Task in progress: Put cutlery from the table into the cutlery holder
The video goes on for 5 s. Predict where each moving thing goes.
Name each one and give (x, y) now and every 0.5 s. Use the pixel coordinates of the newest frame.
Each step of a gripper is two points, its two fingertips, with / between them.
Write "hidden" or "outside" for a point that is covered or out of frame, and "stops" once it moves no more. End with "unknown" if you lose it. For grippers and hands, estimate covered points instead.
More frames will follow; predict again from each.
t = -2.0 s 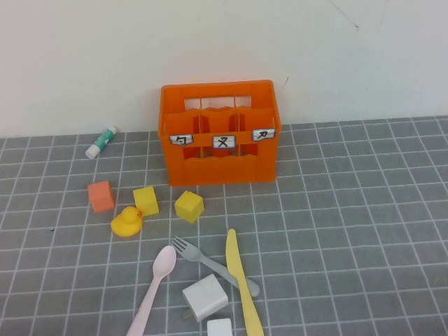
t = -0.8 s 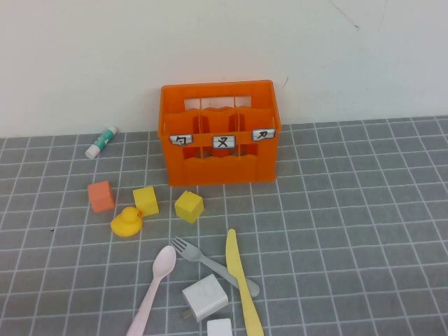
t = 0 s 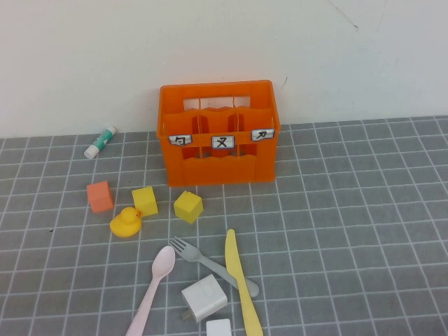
pink plastic spoon: (151, 291) (151, 291) (151, 291) (151, 291) (151, 291) (151, 291) (146, 294) (139, 195) (134, 55) (155, 64) (171, 101)
robot's left gripper: outside outside (57, 243)/(60, 244) (120, 274)/(150, 285) (134, 281)/(163, 291) (141, 283)/(165, 291) (149, 289)/(154, 291) (143, 189)/(150, 191) (129, 22)/(138, 23) (161, 55)/(168, 55) (160, 74)/(168, 74)

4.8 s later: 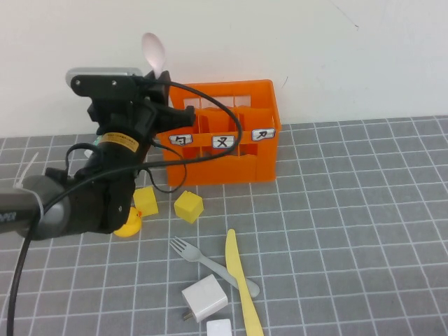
pink plastic spoon: (163, 84) (182, 126) (187, 134) (186, 127) stops
robot's left gripper: (160, 77)/(167, 77) (163, 75)/(180, 75) (138, 52)/(151, 52) (95, 172)/(95, 172) (123, 300)/(123, 300) (62, 292)/(62, 292) outside outside outside stops

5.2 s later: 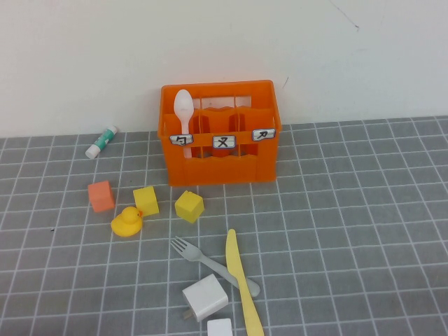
yellow plastic knife: (242, 285) (242, 285) (242, 285) (242, 285) (242, 285) (242, 285) (242, 285) (242, 285) (248, 273) (254, 261) (260, 249)
grey plastic fork: (214, 266) (214, 266) (214, 266) (214, 266) (214, 266) (214, 266) (214, 266) (214, 266) (221, 260) (228, 254) (234, 248)
robot's right gripper: outside outside outside outside (418, 182)/(418, 182) (296, 242)/(296, 242) (263, 272)/(267, 267) (230, 273)/(252, 255) (231, 281)/(248, 267) (235, 283)/(245, 275) (254, 246)/(256, 244)

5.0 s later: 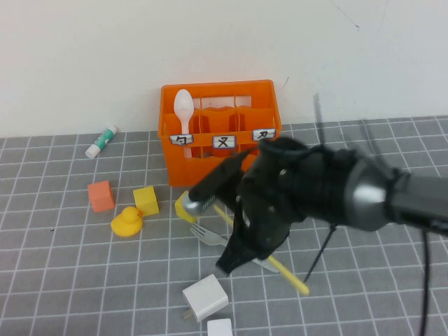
yellow plastic knife: (260, 249) (210, 125) (240, 48) (258, 46) (275, 79) (264, 129) (246, 133) (246, 139) stops
robot's right gripper: (254, 246)/(256, 244) (208, 134)/(211, 131) (239, 20)/(242, 18) (259, 46)/(262, 45) (275, 77)/(277, 76) (270, 87)/(284, 84) (257, 111)/(266, 98) (219, 139)/(226, 127) (372, 141)/(381, 130) (301, 266)/(306, 254) (230, 245)/(242, 220)

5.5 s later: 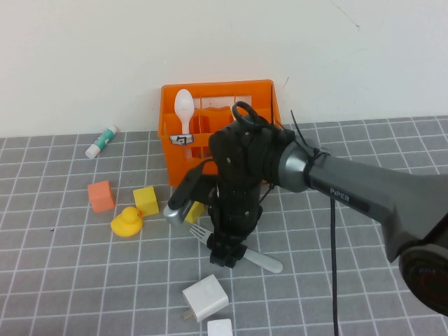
grey plastic fork: (235, 249) (231, 251) (220, 239) (190, 168) (200, 97) (205, 84) (206, 109) (208, 134) (209, 140) stops
robot's right gripper: (226, 262)/(237, 238) (232, 253)/(235, 247) (209, 248)/(212, 241) (185, 157)/(191, 151) (207, 79)/(215, 74) (189, 64)/(197, 60) (189, 76)/(199, 71) (203, 51)/(219, 43) (237, 26)/(237, 26) (313, 173)/(313, 173) (393, 264)/(393, 264)

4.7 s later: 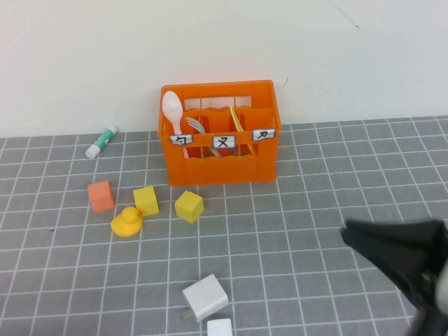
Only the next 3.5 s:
robot's right gripper: (344, 233)/(344, 233) (436, 242)/(436, 242) (446, 259)/(446, 259) outside outside outside outside outside

